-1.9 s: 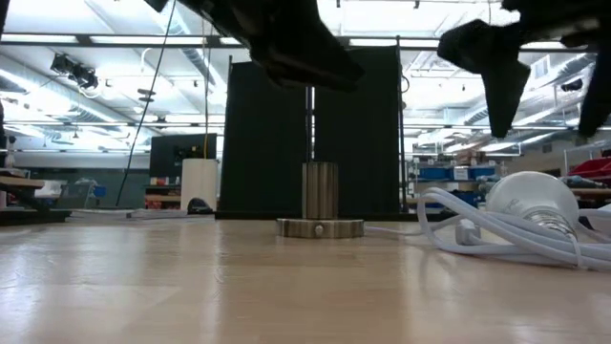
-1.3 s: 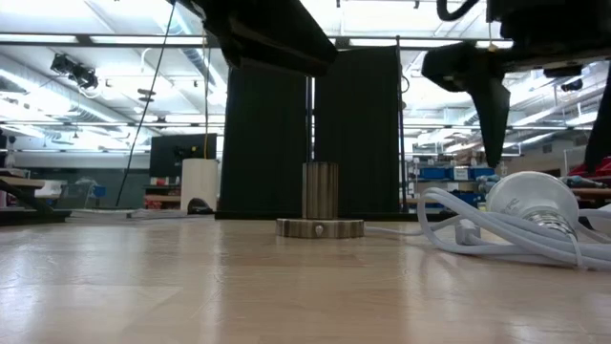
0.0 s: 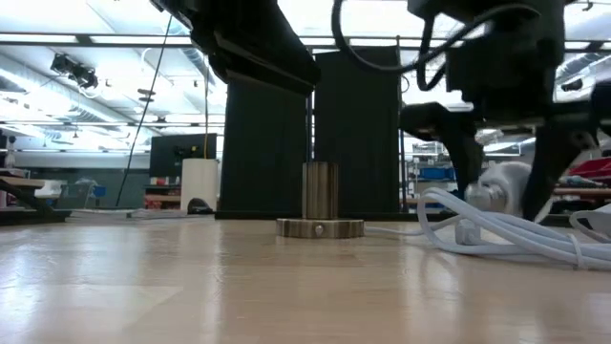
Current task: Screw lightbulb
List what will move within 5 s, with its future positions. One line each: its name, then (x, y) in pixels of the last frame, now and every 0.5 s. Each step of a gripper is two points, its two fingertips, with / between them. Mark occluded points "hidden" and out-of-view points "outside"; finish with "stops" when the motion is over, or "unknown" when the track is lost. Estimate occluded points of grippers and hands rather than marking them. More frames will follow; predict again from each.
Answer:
white light bulb: (512, 196) (461, 157) (428, 117) (412, 107) (401, 116) (410, 166) (424, 189) (412, 199) (393, 210) (393, 210) (404, 210)
robot's left gripper: (313, 103)/(320, 94) (326, 100)/(337, 92) (342, 80)/(347, 79) (338, 60)/(342, 71) (302, 99)/(303, 110) (302, 110)/(308, 118) (324, 139)/(329, 139) (328, 127)/(333, 126) (327, 128)/(333, 127) (301, 102)/(303, 98) (279, 87)/(279, 81)
robot's right gripper: (524, 221)/(467, 213) (453, 164)/(423, 160) (402, 110)/(380, 113) (402, 74)/(382, 88) (375, 112)/(370, 120) (383, 165)/(386, 168) (398, 190)/(402, 193) (385, 193)/(390, 197) (364, 182)/(371, 188) (362, 196)/(373, 197) (376, 214)/(389, 213)

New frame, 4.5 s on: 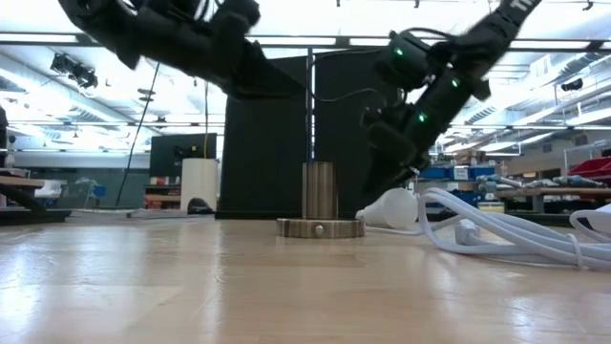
white light bulb: (393, 210) (404, 210) (399, 204) (395, 197) (402, 210) (402, 210) (401, 210) (396, 210) (387, 208) (385, 150) (372, 84)
robot's left gripper: (301, 102)/(303, 98) (279, 87)/(279, 81) (277, 91)/(276, 85) (276, 93)/(275, 88) (275, 96)/(273, 90) (271, 102)/(269, 97) (266, 112)/(263, 107) (268, 107)/(265, 99) (269, 103)/(267, 95) (274, 146)/(270, 142) (274, 151)/(272, 147)
robot's right gripper: (362, 196)/(373, 197) (376, 214)/(389, 213) (373, 206)/(383, 202) (367, 199)/(374, 196) (385, 214)/(380, 208) (390, 195)/(383, 191) (399, 203)/(395, 197) (382, 231)/(379, 222) (379, 230)/(377, 224) (378, 167)/(374, 169) (372, 97)/(367, 110)

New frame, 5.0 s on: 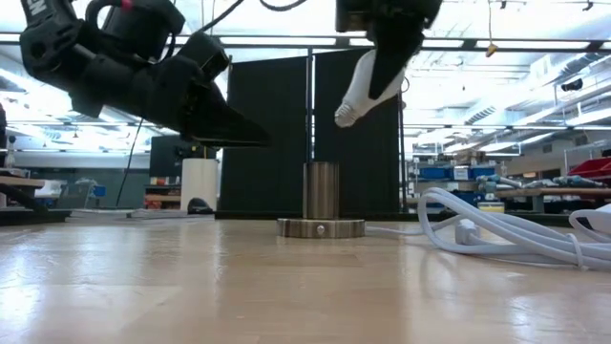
white light bulb: (372, 84) (351, 94) (331, 97) (324, 97) (314, 90) (322, 103) (327, 118) (326, 133) (331, 136) stops
robot's left gripper: (274, 151)/(272, 147) (285, 163)/(285, 158) (300, 147)/(300, 143) (319, 139)/(321, 134) (282, 144)/(283, 137) (272, 150)/(272, 145) (259, 161)/(260, 158) (284, 160)/(291, 157) (287, 158)/(293, 154) (287, 160)/(292, 157) (287, 166)/(291, 163)
robot's right gripper: (372, 97)/(367, 110) (349, 104)/(343, 122) (334, 106)/(331, 124) (318, 103)/(318, 122) (309, 97)/(305, 115) (311, 109)/(306, 123) (320, 124)/(315, 138) (318, 143)/(315, 155) (328, 121)/(321, 134) (339, 118)/(325, 129) (345, 150)/(312, 148)

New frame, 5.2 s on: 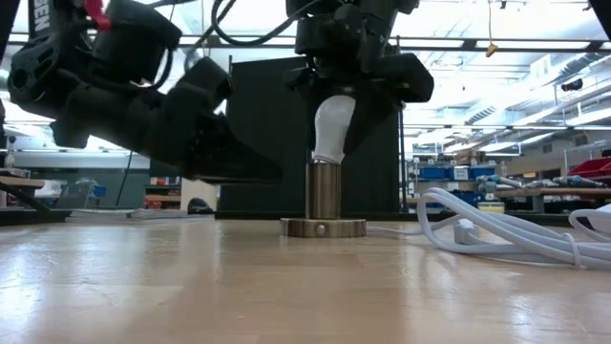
white light bulb: (336, 135) (336, 124) (335, 113) (344, 110) (355, 109) (366, 107) (368, 107) (367, 109) (367, 119) (369, 128) (368, 136)
brushed metal lamp base: (324, 205) (325, 205) (327, 205) (335, 205) (344, 205) (353, 205) (356, 204) (361, 204) stops
robot's left gripper: (284, 187)/(286, 184) (293, 187)/(295, 185) (306, 184)/(310, 185) (306, 187)/(311, 187) (322, 188)/(333, 193) (332, 194)/(341, 193) (337, 196)/(347, 191) (357, 213)/(373, 217) (361, 204)/(372, 207) (362, 203)/(374, 205) (364, 197)/(375, 198)
robot's right gripper: (347, 152)/(310, 147) (347, 153)/(314, 148) (343, 134)/(314, 135) (357, 107)/(330, 115) (372, 112)/(346, 122) (377, 117)/(353, 126) (376, 116)/(352, 126) (375, 114)/(352, 126) (366, 126)/(348, 136) (369, 132)/(352, 142) (362, 140)/(347, 150)

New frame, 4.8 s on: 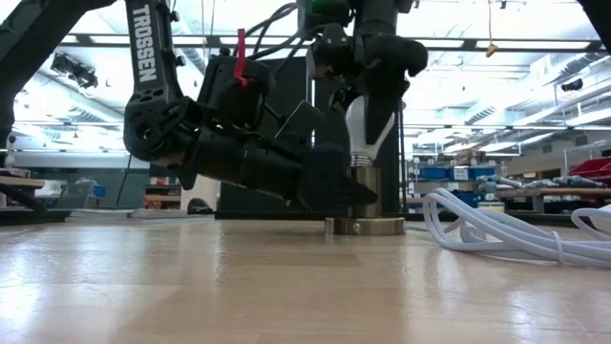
robot's right gripper: (370, 142)/(354, 151) (368, 156)/(351, 163) (359, 157)/(344, 163) (343, 159)/(355, 165) (347, 156)/(367, 161) (343, 130)/(352, 137) (365, 131)/(335, 132) (345, 90)/(321, 98) (392, 96)/(358, 102) (404, 129)/(365, 127) (396, 166)/(360, 162)

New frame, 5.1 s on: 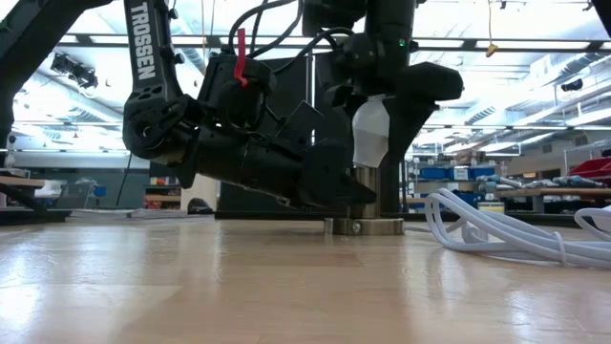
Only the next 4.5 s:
white light bulb: (374, 136) (367, 136) (363, 130) (366, 137) stops
robot's right gripper: (392, 167)/(358, 162) (375, 166)/(352, 163) (364, 147)/(344, 151) (367, 156)/(348, 161) (369, 166)/(350, 169) (361, 164)/(356, 165) (345, 162)/(368, 166) (337, 160)/(367, 167) (333, 134)/(358, 144) (348, 133)/(351, 142)

